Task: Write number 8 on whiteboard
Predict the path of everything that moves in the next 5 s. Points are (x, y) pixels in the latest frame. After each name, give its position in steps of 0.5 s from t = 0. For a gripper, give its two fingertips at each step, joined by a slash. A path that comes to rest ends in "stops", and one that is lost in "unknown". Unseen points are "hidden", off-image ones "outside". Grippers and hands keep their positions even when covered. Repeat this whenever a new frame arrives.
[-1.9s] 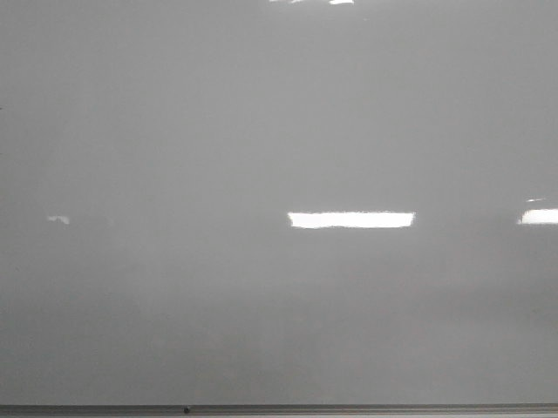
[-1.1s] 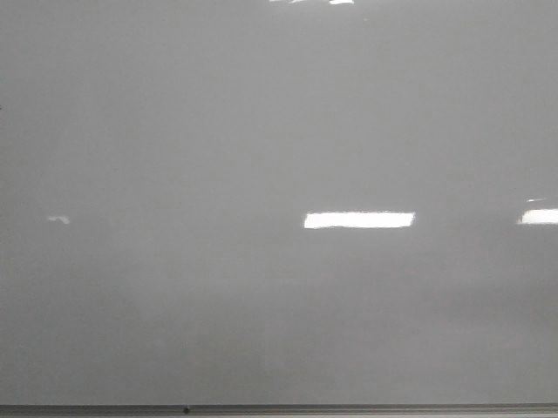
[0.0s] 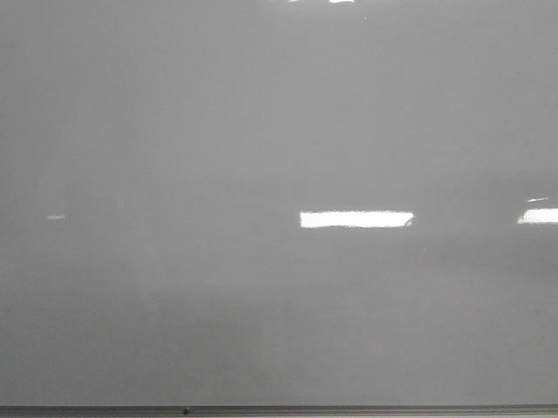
whiteboard marker with taped red piece: hidden hidden hidden hidden hidden hidden (15, 79) (117, 99) (113, 99) stops
robot's left gripper: outside outside outside outside outside/(26, 204) outside/(4, 202) (16, 156)/(25, 158) (101, 202)/(92, 213) (106, 201)/(96, 213) (107, 200)/(98, 212) (121, 189)/(113, 200)
robot's right gripper: outside outside outside outside outside outside outside outside (212, 36)/(263, 44) (137, 65)/(180, 72) (128, 96)/(150, 98)

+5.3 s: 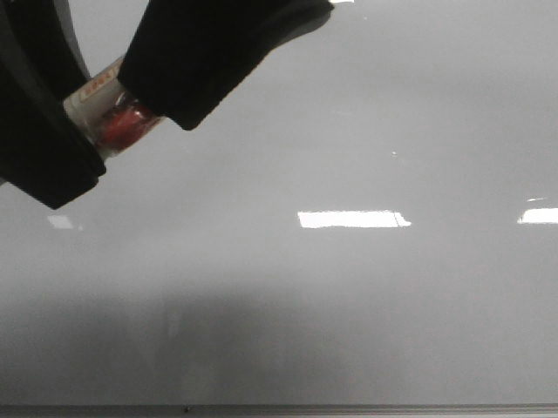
whiteboard marker with taped red piece: (113, 92) (246, 94) (314, 93) (273, 132) (310, 217) (314, 202) (309, 159) (291, 108) (233, 29) (135, 10) (108, 11)
robot's left gripper: (138, 170)/(122, 198) (4, 87)/(8, 101) outside outside outside outside outside outside outside (130, 31)/(122, 66) (127, 43)/(124, 55)
robot's right gripper: (124, 92)/(147, 96) (302, 99)/(314, 100) (330, 77)/(345, 78) (291, 116)/(305, 117) (327, 203)/(342, 203) (287, 254)/(302, 251) (325, 157)/(340, 158) (303, 95)/(317, 97) outside outside outside

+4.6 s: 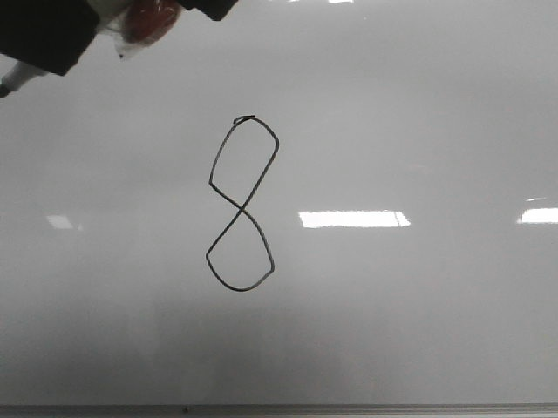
whiteboard marker with taped red piece: (113, 10) (107, 12) (75, 25) hidden hidden hidden hidden hidden hidden hidden hidden
robot's left gripper: (130, 33)/(122, 65) (127, 44)/(124, 55) (114, 62)/(112, 72) outside outside outside outside outside (3, 176)/(14, 176) outside/(26, 159) outside

